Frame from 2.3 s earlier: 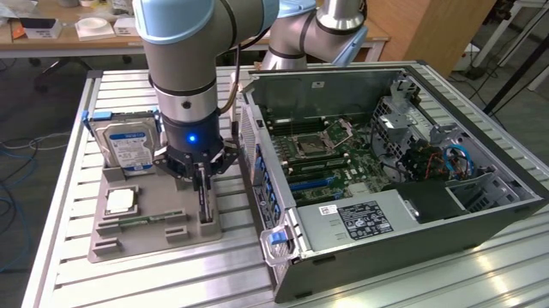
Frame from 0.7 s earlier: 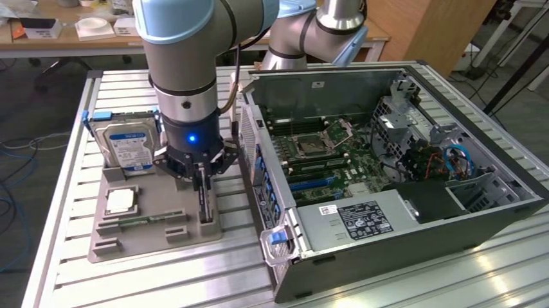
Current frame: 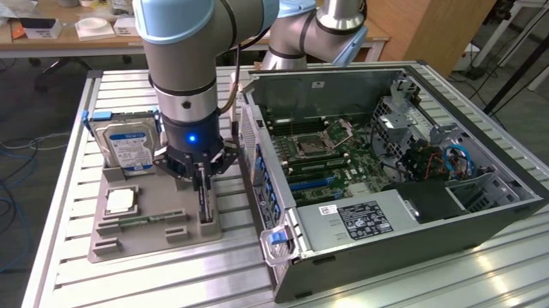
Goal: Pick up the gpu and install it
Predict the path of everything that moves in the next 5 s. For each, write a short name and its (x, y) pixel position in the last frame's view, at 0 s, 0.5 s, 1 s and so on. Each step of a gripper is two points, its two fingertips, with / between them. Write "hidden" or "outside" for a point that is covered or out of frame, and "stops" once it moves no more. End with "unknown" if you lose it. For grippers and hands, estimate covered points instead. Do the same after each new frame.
graphics card: (204, 193) (204, 193) (204, 193) (204, 192) (203, 190) (203, 186) (201, 180) (201, 175) stops
gripper: (207, 187)/(198, 188) (207, 187)/(198, 188) (207, 187)/(198, 188) (207, 187)/(198, 188) (207, 184)/(198, 185) (207, 180)/(197, 181) (206, 174)/(196, 175) (206, 170)/(195, 171) stops

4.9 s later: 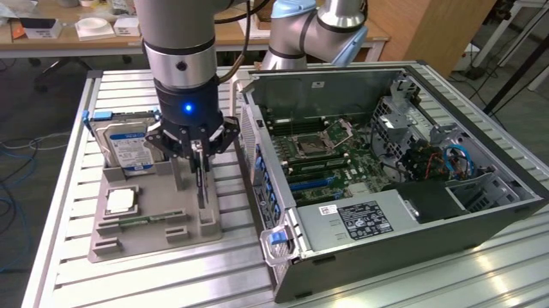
graphics card: (201, 175) (200, 172) (199, 166) (198, 156) (196, 147) (196, 140) (195, 138) (195, 135) (194, 129) (194, 123) (193, 117)
gripper: (205, 170)/(196, 171) (205, 169)/(195, 170) (205, 161)/(194, 162) (204, 152)/(193, 153) (203, 144)/(192, 145) (202, 137)/(191, 138) (202, 136)/(191, 137) (202, 134)/(190, 134) (201, 128)/(190, 129) (201, 121)/(189, 122) (200, 114)/(188, 115)

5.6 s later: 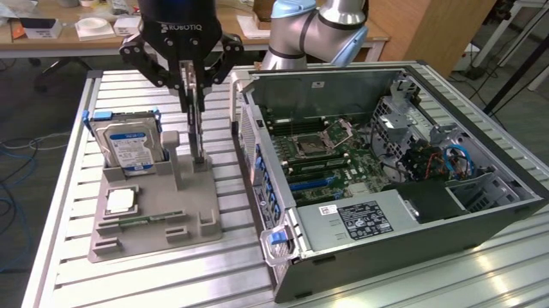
graphics card: (192, 110) (192, 110) (197, 109) (204, 108) (216, 107) (228, 105) (230, 104) (233, 104) (235, 103) (237, 102) (241, 101)
gripper: (199, 110)/(187, 111) (199, 110)/(187, 111) (200, 110)/(188, 111) (211, 109)/(199, 110) (224, 108)/(212, 109) (233, 107)/(221, 108) (239, 107)/(228, 107) (239, 107)/(228, 107) (240, 105)/(228, 106) (240, 103)/(228, 103) (243, 102)/(232, 103)

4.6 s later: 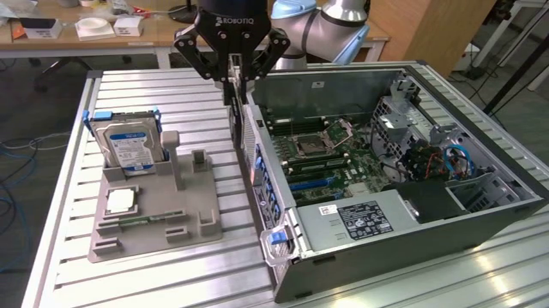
graphics card: (238, 102) (242, 101) (246, 100) (250, 100) (252, 100) (254, 100) (255, 100) (256, 100) stops
gripper: (240, 103)/(228, 103) (244, 102)/(233, 103) (249, 102)/(237, 103) (252, 102)/(240, 102) (253, 102)/(242, 102) (255, 102)/(244, 102) (256, 102)/(245, 102) (258, 102)/(246, 102) stops

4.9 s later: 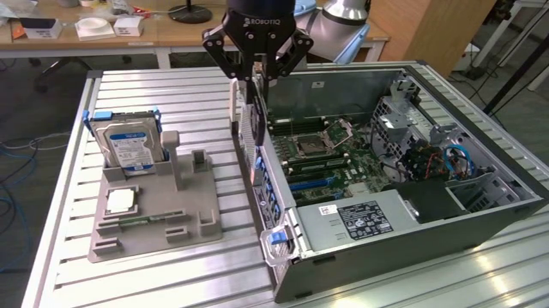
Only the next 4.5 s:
graphics card: (260, 100) (261, 100) (262, 100) (262, 100) (263, 100) (264, 100) (265, 100) (270, 99) (279, 99) (284, 98)
gripper: (261, 101)/(249, 102) (261, 101)/(250, 102) (262, 101)/(251, 102) (263, 101)/(252, 102) (264, 101)/(253, 102) (264, 101)/(253, 102) (265, 101)/(254, 102) (271, 101)/(260, 101) (280, 100)/(269, 101) (286, 100)/(275, 100)

